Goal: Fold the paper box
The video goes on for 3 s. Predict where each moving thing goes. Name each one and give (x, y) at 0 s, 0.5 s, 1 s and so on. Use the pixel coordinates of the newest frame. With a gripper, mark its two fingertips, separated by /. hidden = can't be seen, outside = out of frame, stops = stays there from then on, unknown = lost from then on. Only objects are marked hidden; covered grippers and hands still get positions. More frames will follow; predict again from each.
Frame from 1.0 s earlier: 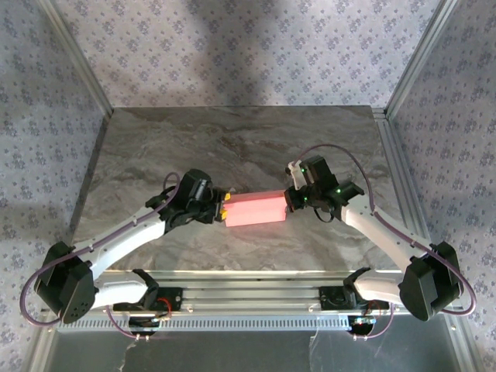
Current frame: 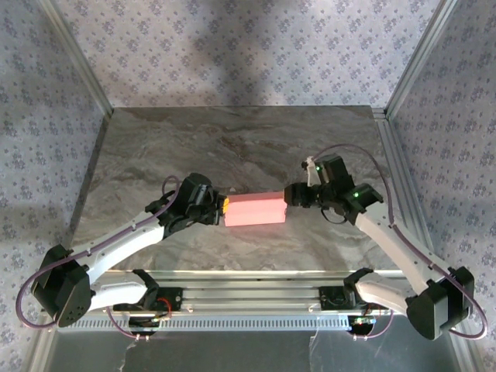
pink paper box: (255, 208) (256, 209) (256, 212) (251, 223) stops
robot's left gripper: (226, 204)/(226, 203) (227, 205)/(227, 204) (227, 208)/(227, 206) (220, 241)/(222, 237) (207, 242)/(214, 229) (146, 189)/(174, 177) (130, 202)/(157, 194)
robot's right gripper: (286, 195)/(299, 195) (286, 191)/(292, 196) (288, 201)/(289, 201) (291, 230)/(293, 232) (288, 216)/(301, 223) (329, 170)/(357, 177) (330, 180)/(356, 182)

